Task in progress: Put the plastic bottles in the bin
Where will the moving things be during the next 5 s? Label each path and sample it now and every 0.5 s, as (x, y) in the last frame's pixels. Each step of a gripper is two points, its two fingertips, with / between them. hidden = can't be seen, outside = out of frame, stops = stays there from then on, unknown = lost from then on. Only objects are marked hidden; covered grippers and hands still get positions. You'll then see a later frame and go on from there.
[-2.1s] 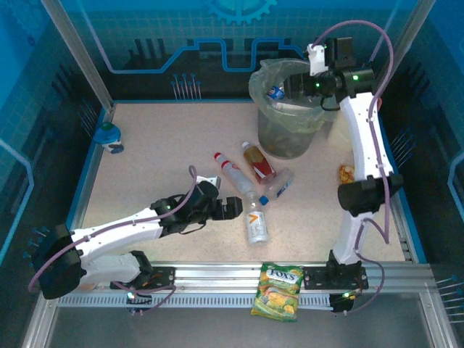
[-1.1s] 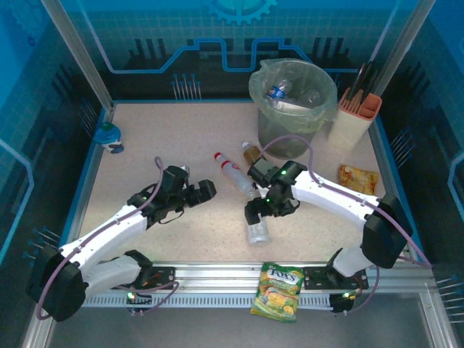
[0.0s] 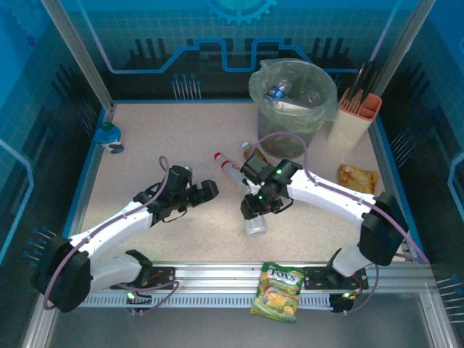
clear bottle with white and orange label: (253, 209) (264, 164) (291, 108) (306, 77) (304, 83) (301, 90) stops
clear bottle with blue cap: hidden hidden hidden (277, 186) (277, 186) (277, 186) (277, 186) (277, 186) (276, 186) (280, 173) (285, 157)
robot's right gripper: (249, 215)/(262, 211) (263, 173)/(276, 167) (298, 102)/(312, 98) (300, 87)/(313, 84) (292, 94)/(316, 87) (294, 88)/(322, 84) (290, 141)/(315, 141) (279, 176)/(298, 181) (269, 180)/(286, 186) (272, 185)/(285, 189) (277, 178)/(289, 179)

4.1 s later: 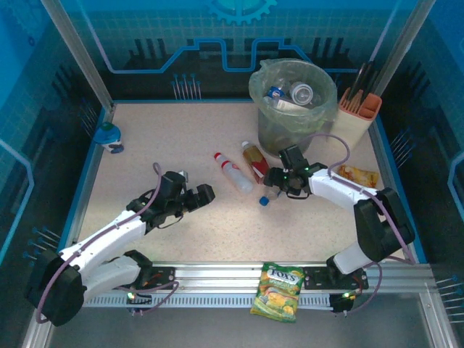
clear bottle with blue cap: (276, 186) (281, 170) (287, 154) (287, 129) (283, 99) (281, 91) (279, 100) (277, 99) hidden (277, 99) (277, 99)
robot's right gripper: (269, 181)/(286, 187) (273, 185)/(285, 189) (278, 171)/(290, 171) (282, 99)/(296, 96) (278, 81)/(290, 80) (269, 89)/(290, 89) (270, 87)/(294, 87) (274, 81)/(300, 78) (248, 130)/(270, 117) (234, 167)/(251, 153) (230, 182)/(243, 172)

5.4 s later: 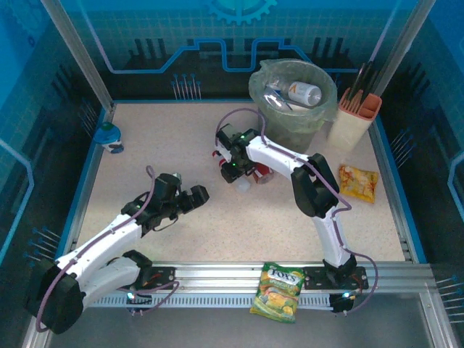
white bottle with red cap: (232, 172) (228, 154) (258, 91) (296, 83) (293, 91) (291, 91) stops
robot's right gripper: (230, 179)/(239, 172) (228, 163)/(237, 156) (256, 106)/(269, 99) (291, 92)/(304, 89) (283, 99)/(304, 94) (287, 95)/(299, 92) (283, 97)/(294, 94) (280, 94)/(301, 88) (238, 151)/(258, 133) (239, 177)/(255, 159) (248, 172)/(263, 157)

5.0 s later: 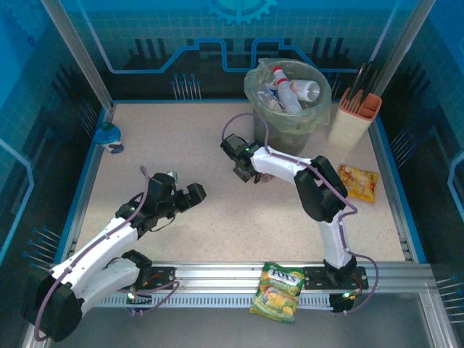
clear bottle with blue cap: (270, 99) hidden hidden hidden (270, 99) (261, 96) (238, 99) (231, 101) stops
white bottle with red cap: (287, 91) (287, 91) (287, 91) (286, 90) (284, 90) (275, 89) (253, 95) (247, 97) stops
bottle with gold and red label: (257, 162) (260, 123) (264, 84) (277, 74) (296, 82) (292, 85) (272, 92) (266, 94) stops
clear bottle with blue label: (272, 91) hidden hidden hidden (272, 91) (264, 90) (242, 93) (236, 95) stops
bin with green liner: (286, 108) (286, 108) (286, 108) (286, 108) (286, 108) (280, 107) (262, 111) (256, 113) (253, 114) stops
robot's left gripper: (182, 204)/(202, 193) (182, 205)/(202, 193) (182, 205)/(202, 194) (182, 205)/(202, 194) (181, 206)/(201, 194) (181, 206)/(201, 194) (180, 204)/(200, 193) (181, 191)/(202, 181) (193, 126)/(213, 120) (213, 90)/(224, 86) (216, 89)/(226, 86)
robot's right gripper: (248, 172)/(263, 157) (246, 170)/(257, 159) (235, 118)/(251, 106) (284, 71)/(302, 65) (292, 89)/(309, 84) (286, 93)/(301, 90) (267, 106)/(282, 101) (258, 106)/(280, 100) (262, 89)/(278, 85) (256, 89)/(269, 87) (255, 88)/(267, 85)

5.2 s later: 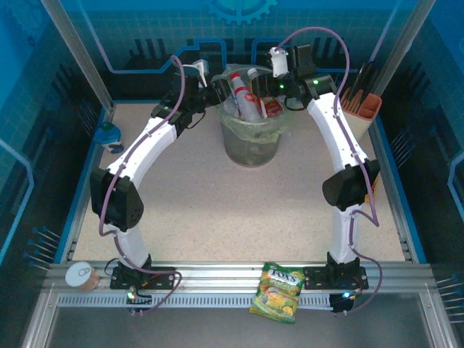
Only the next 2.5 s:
robot's left gripper: (216, 90)/(227, 87) (203, 83)/(225, 79) (154, 136)/(183, 135) (142, 177)/(169, 175) (143, 167)/(168, 165) (149, 164)/(173, 162)
robot's right gripper: (254, 87)/(269, 84) (254, 83)/(276, 78) (290, 122)/(319, 117) (296, 171)/(322, 167) (297, 168)/(321, 163) (301, 163)/(326, 160)

